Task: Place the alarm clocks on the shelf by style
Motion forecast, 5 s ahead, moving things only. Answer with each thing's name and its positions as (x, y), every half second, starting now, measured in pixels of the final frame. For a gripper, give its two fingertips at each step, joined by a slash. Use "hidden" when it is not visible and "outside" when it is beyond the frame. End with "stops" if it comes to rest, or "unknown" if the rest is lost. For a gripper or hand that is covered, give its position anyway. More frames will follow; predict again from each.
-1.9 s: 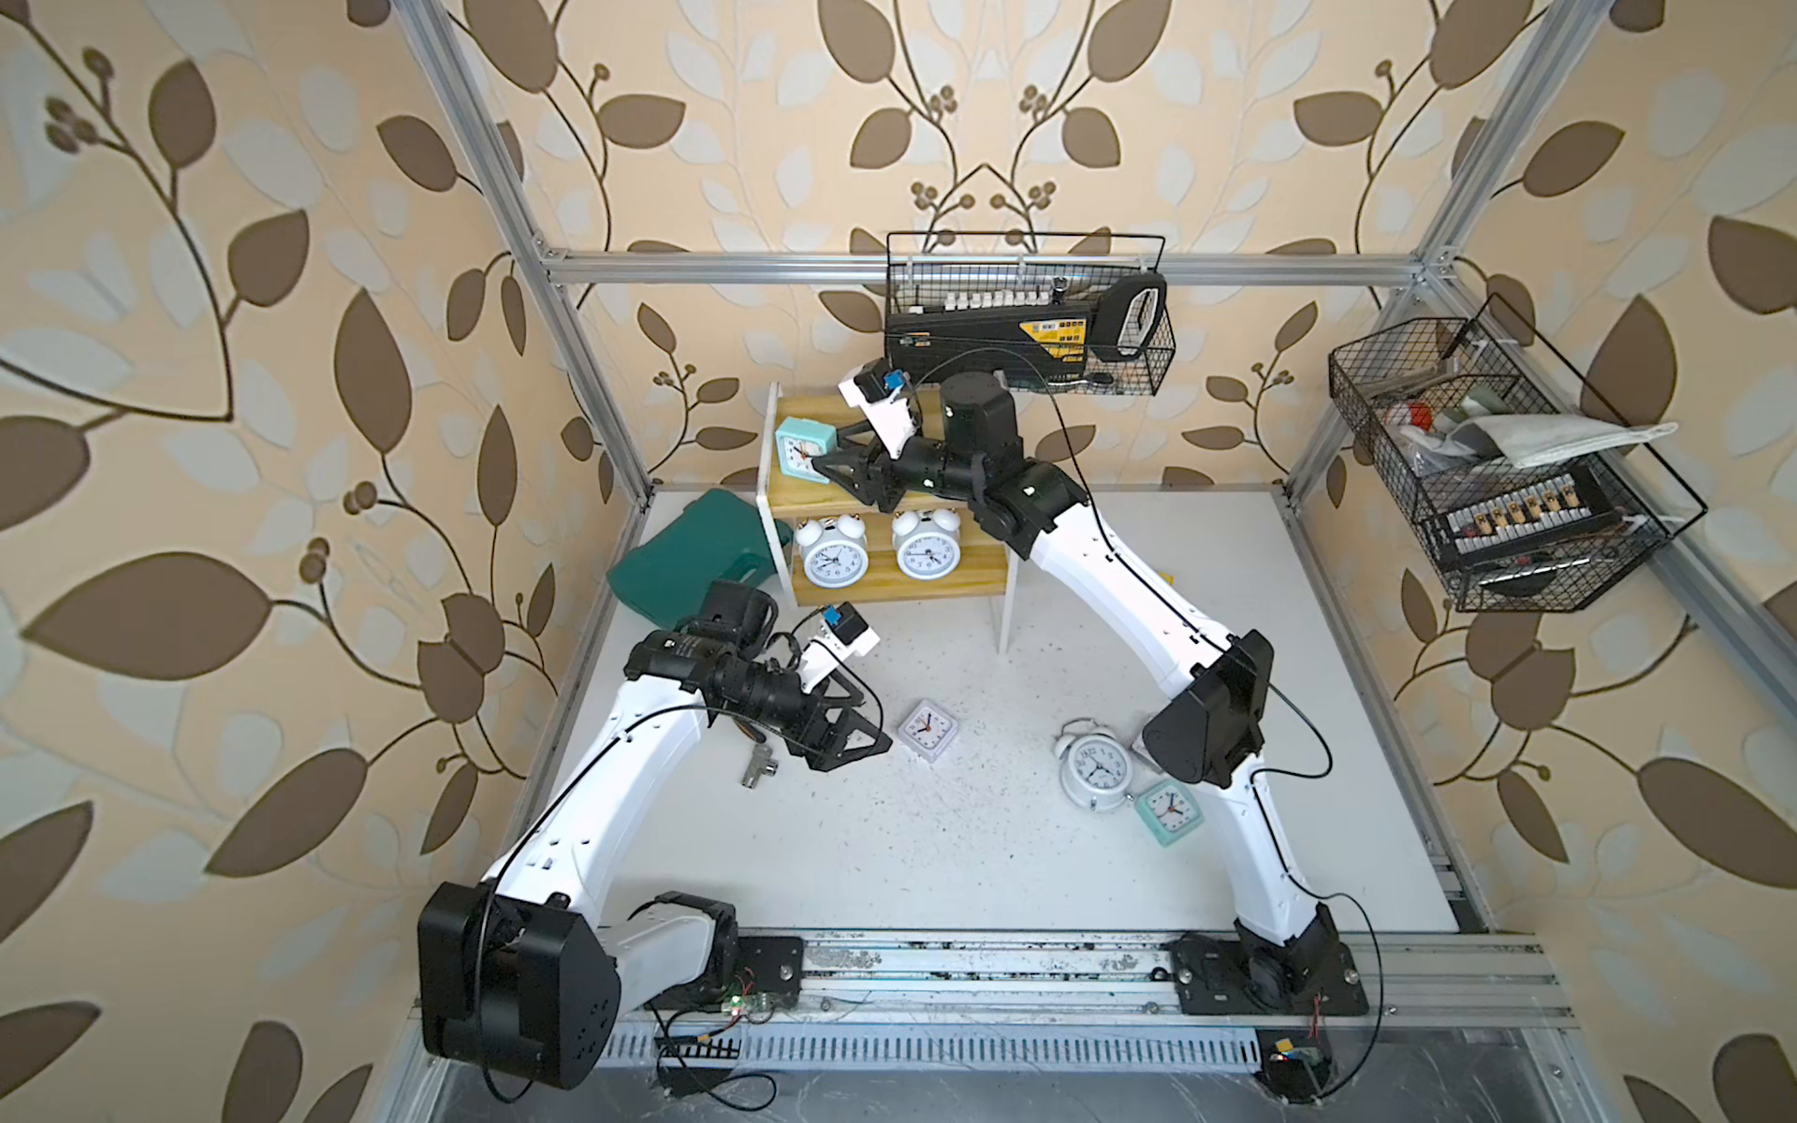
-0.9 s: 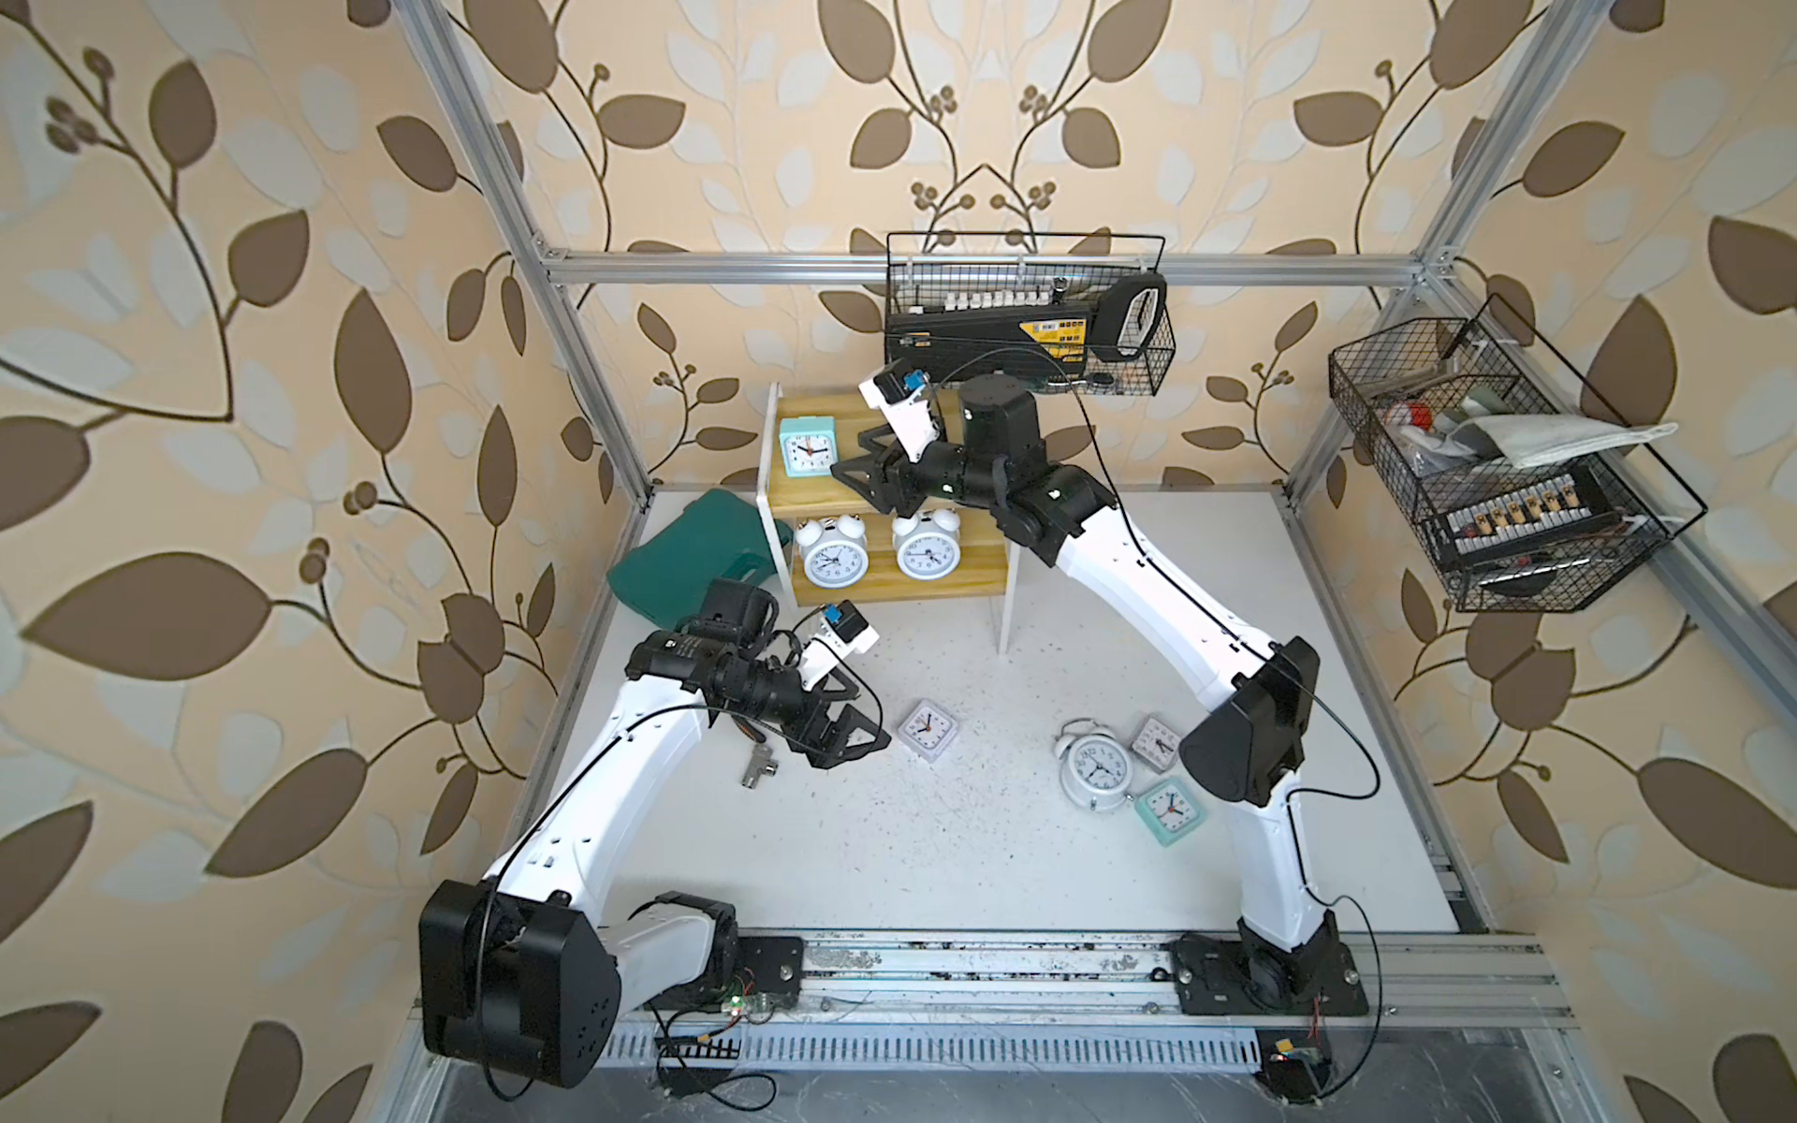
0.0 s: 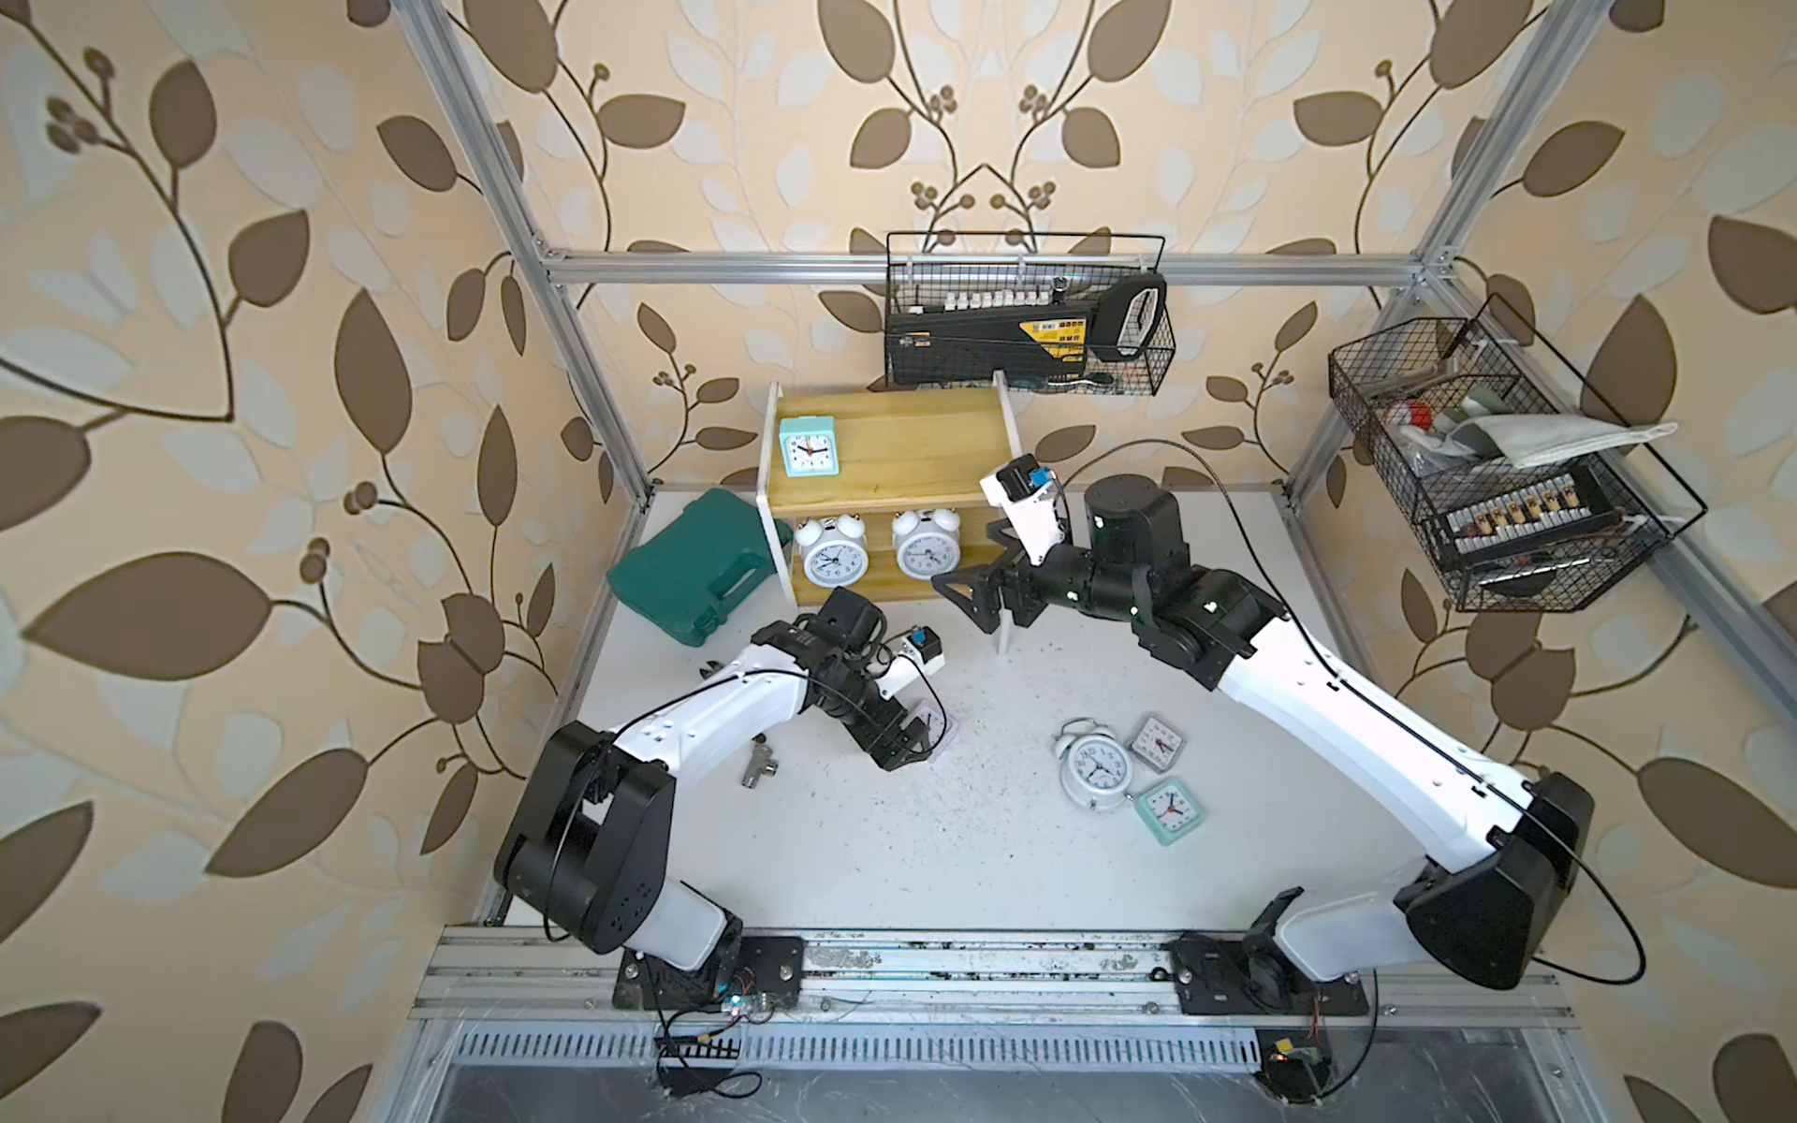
lavender square alarm clock: (927, 730) hidden hidden hidden (938, 707) (938, 719) (936, 724) (935, 727) (960, 702) (973, 623) (937, 600)
robot's left gripper: (888, 707)/(927, 754) (892, 716)/(933, 763) (902, 717)/(938, 761) (903, 710)/(929, 744) (915, 691)/(933, 735) (924, 698)/(933, 748) (923, 703)/(930, 753) (921, 706)/(929, 757) (915, 695)/(928, 758) (889, 662)/(912, 709) (888, 677)/(907, 716)
robot's right gripper: (936, 580)/(987, 534) (979, 604)/(1035, 568) (994, 620)/(1051, 595) (1000, 629)/(1058, 611) (1003, 655)/(1059, 653) (969, 681)/(1002, 691) (947, 697)/(970, 706) (948, 700)/(958, 704) (971, 682)/(980, 683) (997, 605)/(1006, 598) (989, 503)/(998, 491)

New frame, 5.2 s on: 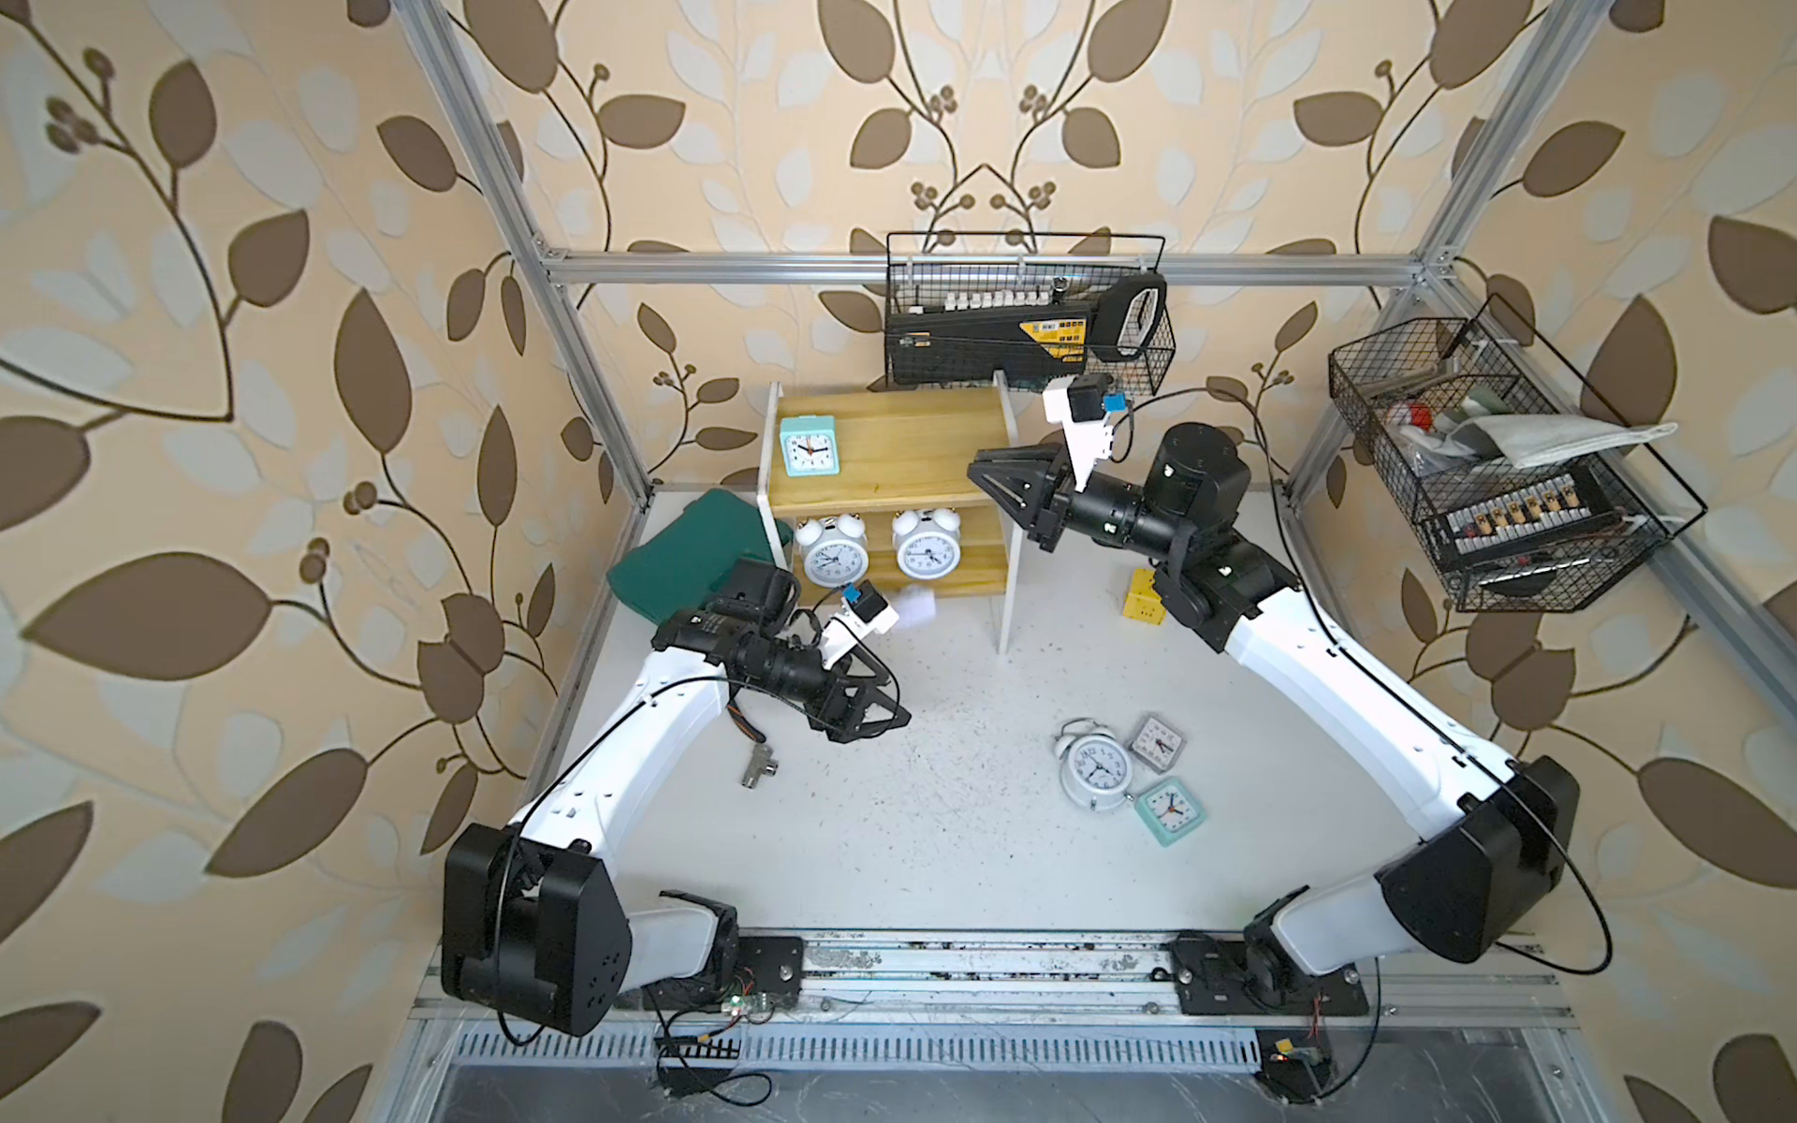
lavender square alarm clock: (910, 609) (724, 873) (730, 859) hidden hidden hidden hidden hidden hidden (884, 710) (890, 705)
robot's left gripper: (887, 679)/(907, 718) (880, 686)/(903, 725) (851, 694)/(881, 737) (783, 736)/(820, 793) (726, 802)/(759, 867) (717, 830)/(744, 895) (721, 849)/(739, 895) (754, 806)/(775, 847) (821, 733)/(847, 761) (873, 705)/(896, 705) (881, 704)/(903, 697)
robot's right gripper: (970, 468)/(977, 459) (935, 451)/(944, 440) (939, 532)/(958, 508) (931, 613)/(952, 583) (921, 625)/(943, 595) (913, 638)/(934, 605) (915, 635)/(937, 602) (922, 642)/(945, 612) (952, 680)/(974, 644) (924, 755)/(937, 698) (903, 744)/(917, 695)

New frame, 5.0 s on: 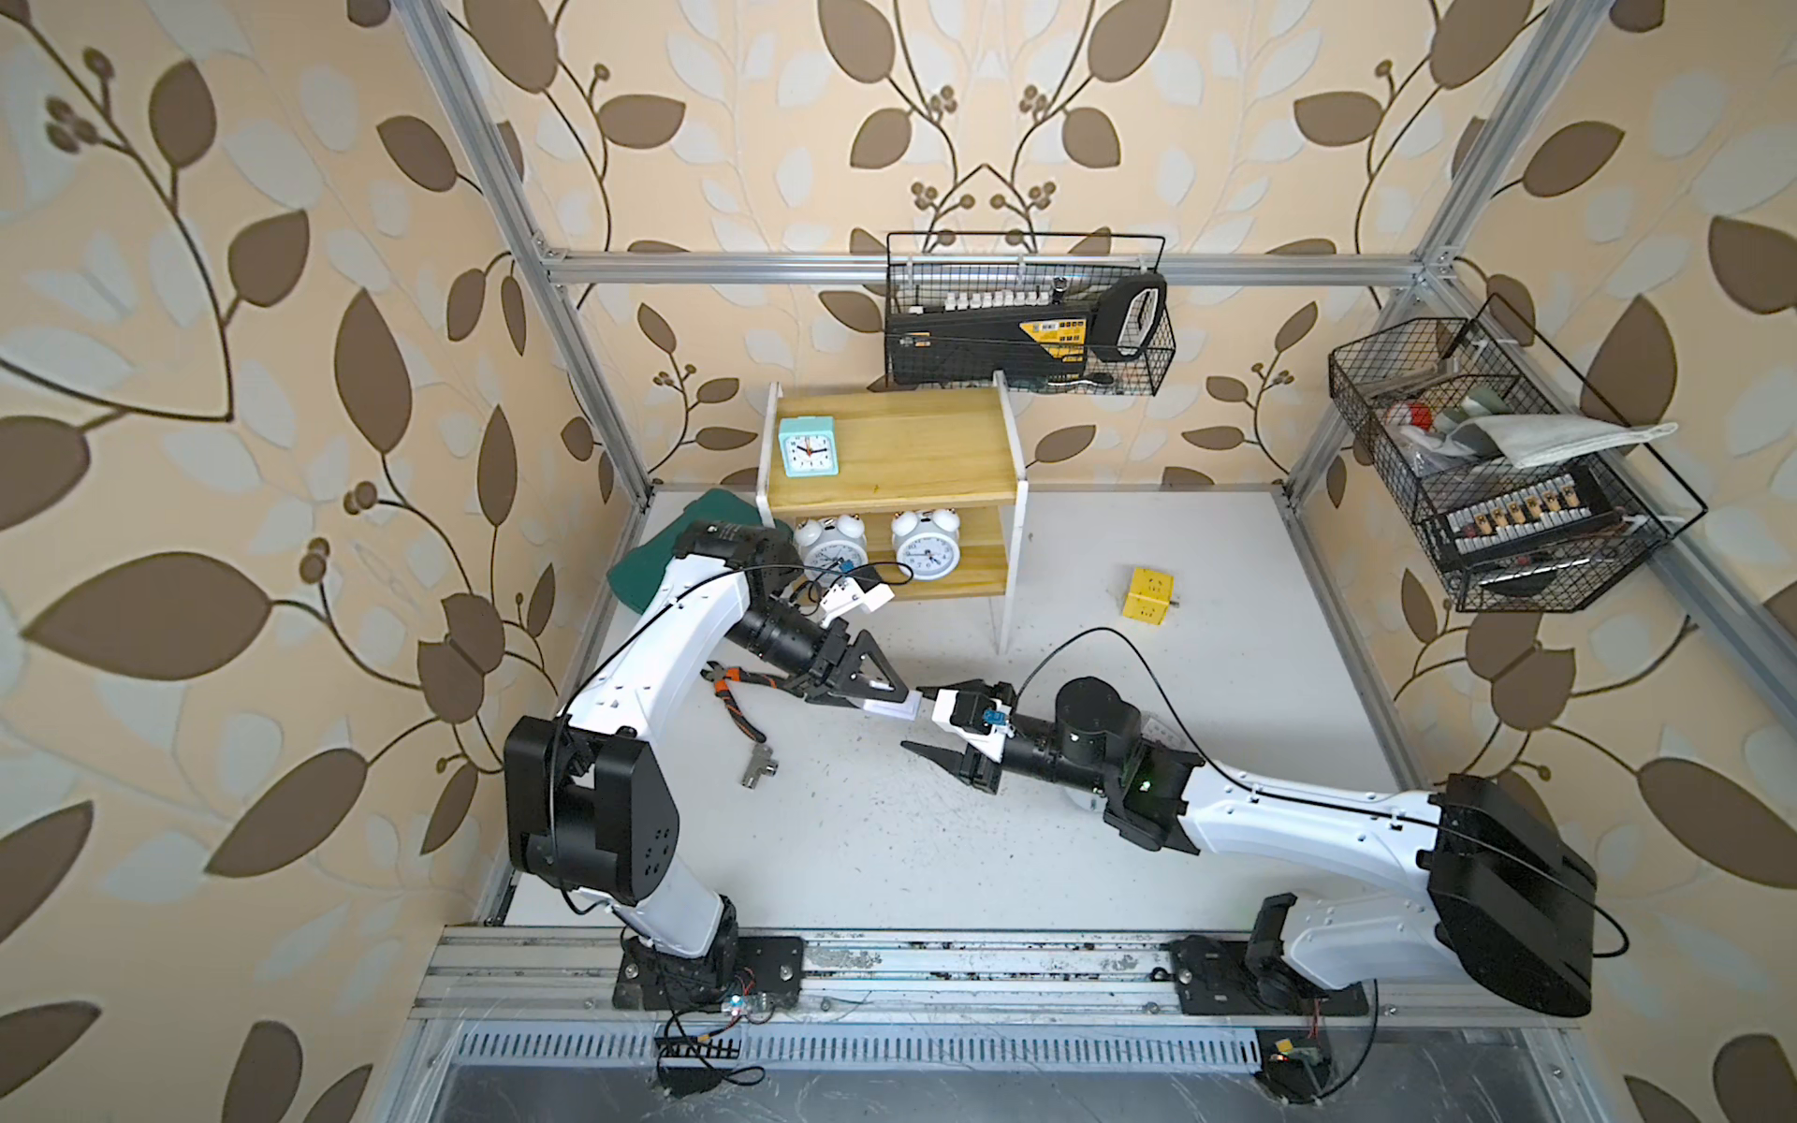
lavender square alarm clock: (890, 705) (890, 702) (895, 697) (930, 658) (954, 632) (945, 635) (926, 637) (923, 640) (916, 655) (911, 686) (917, 709)
robot's left gripper: (881, 704)/(903, 697) (879, 704)/(901, 696) (876, 707)/(901, 696) (867, 671)/(894, 693) (891, 627)/(911, 657) (911, 630)/(917, 645) (914, 639)/(916, 650) (912, 648)/(912, 656) (897, 653)/(901, 667) (889, 689)/(894, 709) (892, 705)/(895, 727)
robot's right gripper: (903, 744)/(917, 695) (890, 728)/(905, 682) (883, 714)/(892, 686) (927, 676)/(939, 655) (963, 639)/(971, 630) (946, 649)/(952, 641) (927, 647)/(933, 640) (928, 647)/(933, 639) (949, 626)/(970, 607) (958, 644)/(973, 605) (947, 699)/(946, 648)

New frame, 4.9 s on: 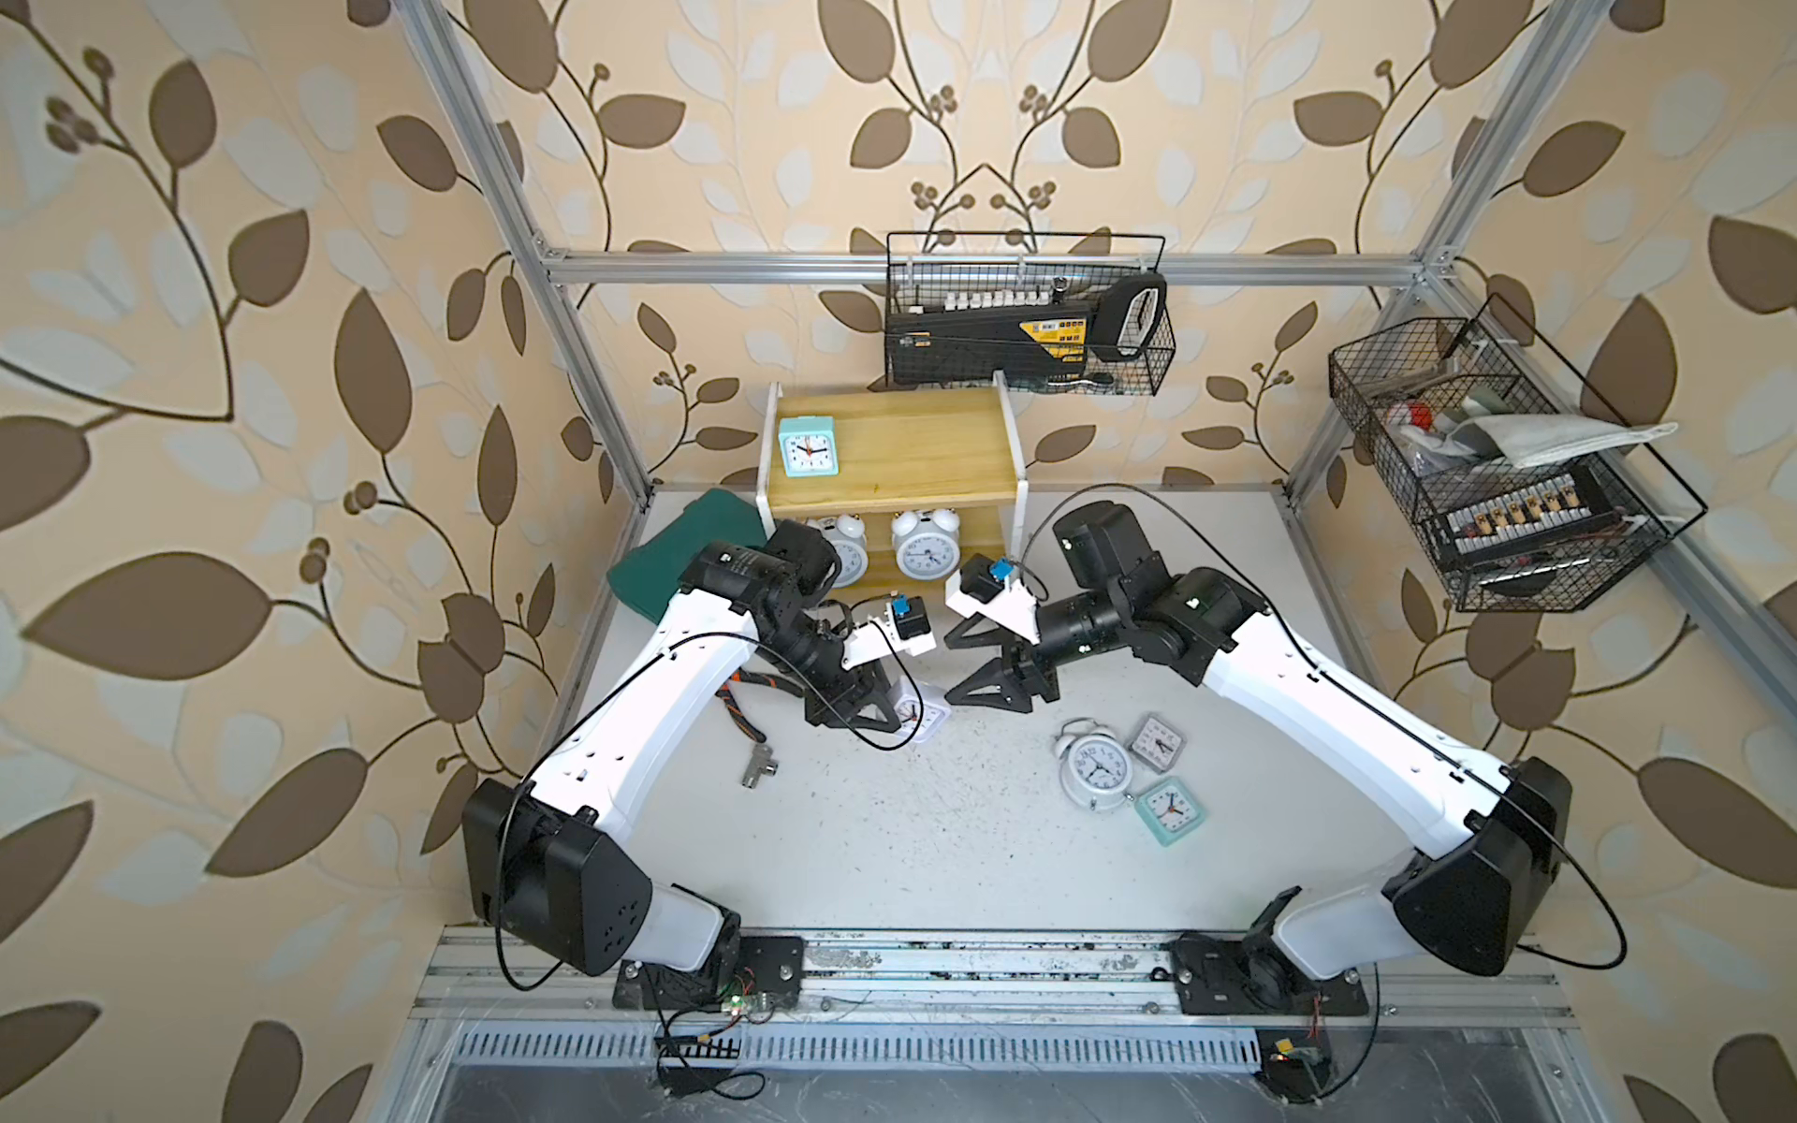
lavender square alarm clock: (918, 710) (913, 705) (908, 692) (907, 685) (907, 682) (907, 682) (927, 598) (923, 507) (900, 457) stops
robot's left gripper: (892, 704)/(895, 725) (890, 702)/(893, 724) (885, 700)/(888, 724) (885, 692)/(889, 716) (886, 688)/(889, 713) (884, 690)/(887, 716) (863, 658)/(879, 713) (845, 633)/(870, 675) (830, 623)/(859, 661) stops
robot's right gripper: (948, 696)/(948, 646) (939, 695)/(937, 645) (925, 694)/(924, 652) (916, 709)/(912, 668) (914, 705)/(910, 672) (913, 700)/(910, 680) (955, 613)/(955, 594) (943, 494)/(951, 478) (899, 460)/(912, 449) stops

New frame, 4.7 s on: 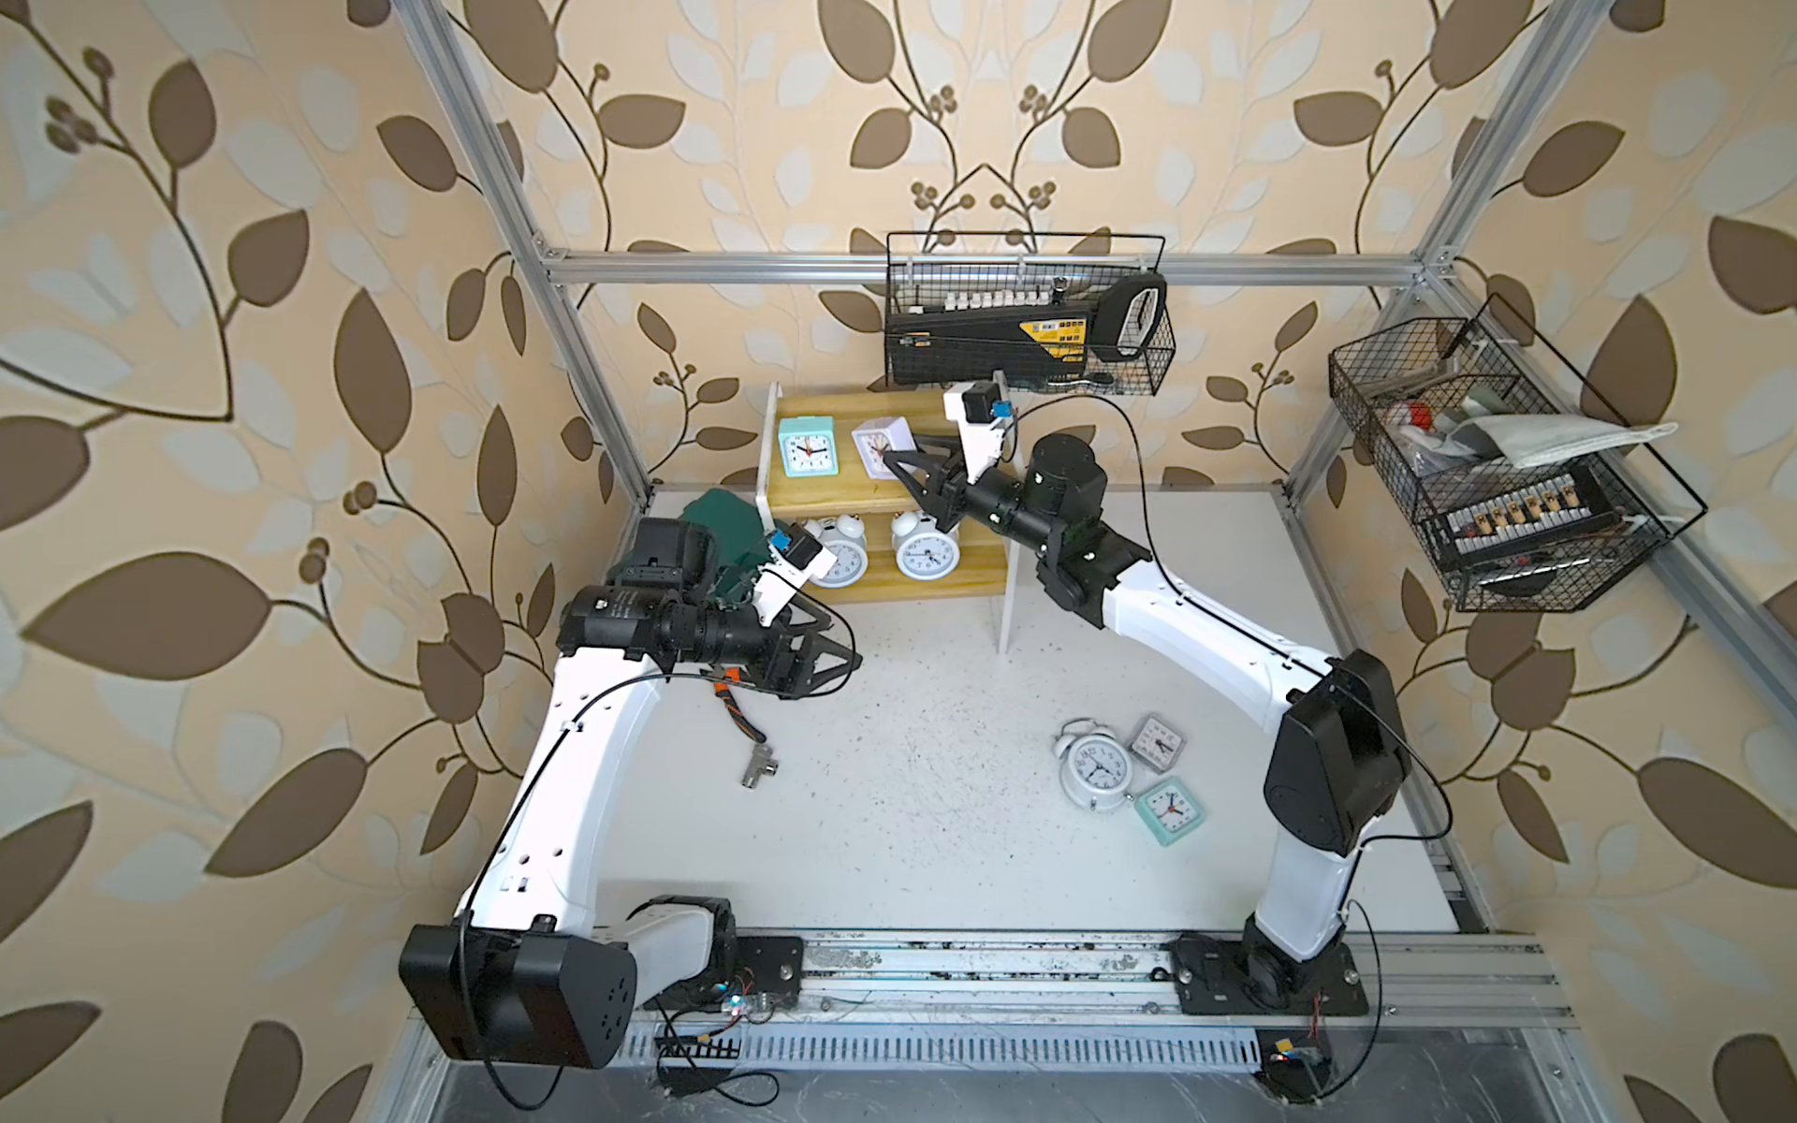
robot's right gripper: (890, 454)/(904, 443) (893, 462)/(908, 450) (894, 471)/(916, 453) (902, 484)/(938, 458) (908, 499)/(932, 484) (895, 493)/(917, 480) (896, 473)/(911, 466) (893, 458)/(903, 453) (887, 461)/(900, 455) (941, 504)/(966, 487) (997, 674)/(1037, 651)

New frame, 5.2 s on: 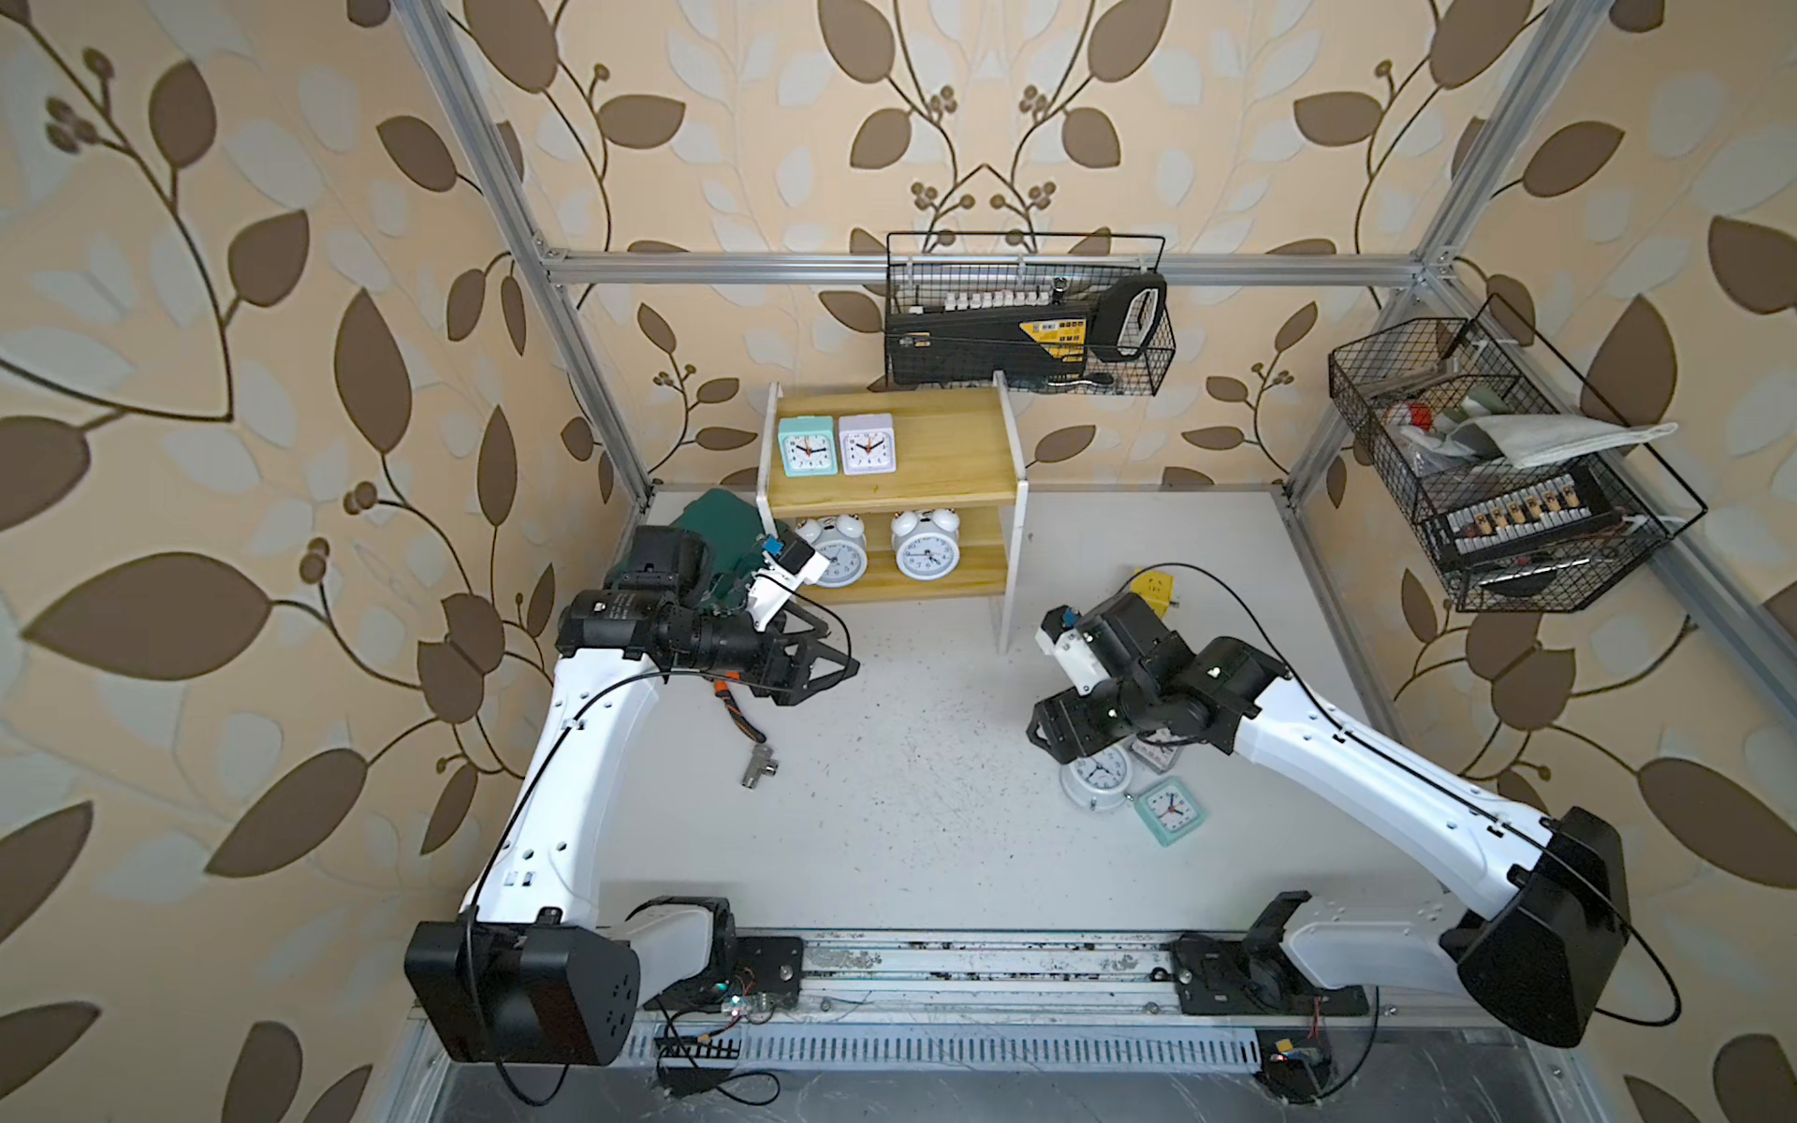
white twin-bell alarm clock: (1095, 764) (1095, 764) (1095, 764) (1095, 764) (1095, 764) (1095, 764) (1094, 763) (1075, 755) (1003, 733) (952, 734) (947, 730)
robot's left gripper: (826, 630)/(855, 666) (827, 631)/(856, 667) (827, 631)/(856, 668) (828, 631)/(857, 668) (828, 631)/(857, 668) (828, 631)/(857, 668) (828, 634)/(857, 670) (832, 632)/(861, 667) (846, 639)/(874, 650) (896, 684)/(927, 689) (915, 711)/(942, 719)
robot's right gripper: (1031, 735)/(1080, 711) (1065, 773)/(1129, 746) (1070, 772)/(1137, 752) (1065, 773)/(1135, 755) (1059, 770)/(1128, 752) (1062, 772)/(1131, 756) (1063, 782)/(1131, 765) (1066, 784)/(1119, 767) (997, 767)/(1031, 719) (946, 770)/(966, 706) (939, 762)/(960, 698)

